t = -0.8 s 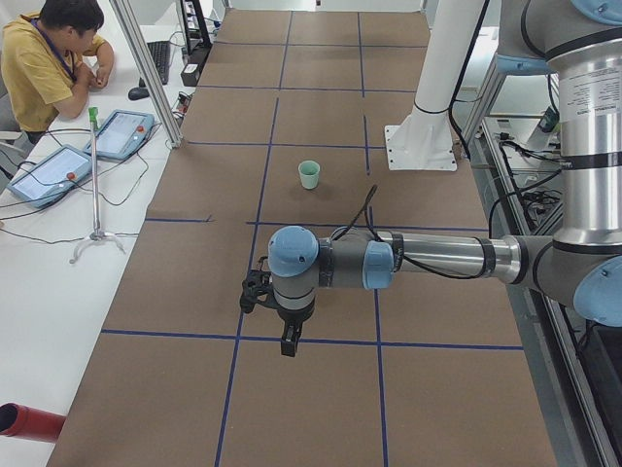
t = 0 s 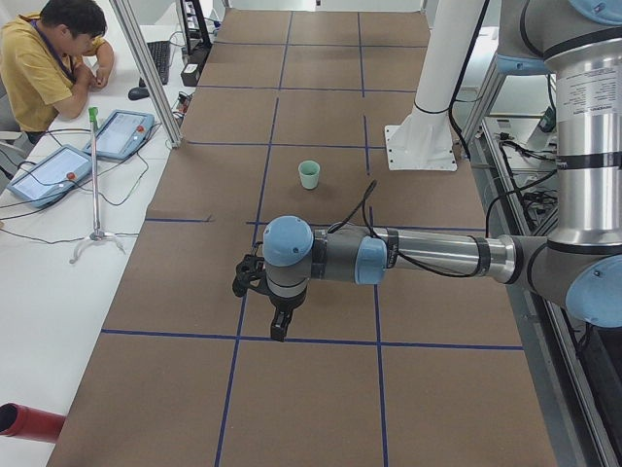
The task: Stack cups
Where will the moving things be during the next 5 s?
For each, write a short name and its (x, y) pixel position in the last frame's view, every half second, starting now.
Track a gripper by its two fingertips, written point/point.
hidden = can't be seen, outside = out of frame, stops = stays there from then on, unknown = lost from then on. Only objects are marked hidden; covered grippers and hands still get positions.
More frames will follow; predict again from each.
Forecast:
light green cup: hidden hidden (300, 270) (300, 270) (300, 266) (296, 244) (295, 218) (300, 182) (304, 160) (307, 162) (309, 171)
black robot gripper: (277, 341)/(282, 333) (282, 315)/(286, 308) (288, 297)/(291, 290) (294, 291)/(296, 284) (299, 281)/(300, 275) (297, 257)/(297, 252) (297, 228)/(297, 224) (303, 188)/(304, 185) (308, 163)/(309, 160) (310, 163)/(311, 159) (309, 177)/(313, 171)

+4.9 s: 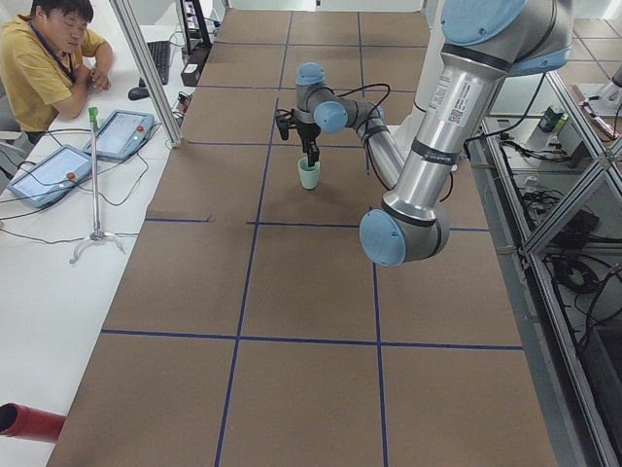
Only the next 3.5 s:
black robot gripper: (311, 166)/(315, 161) (298, 222)/(302, 216) (285, 278)/(289, 271) (277, 322)/(281, 314) (283, 331)/(286, 323) (289, 340)/(292, 332) (293, 347)/(295, 339) (293, 347)/(295, 339)

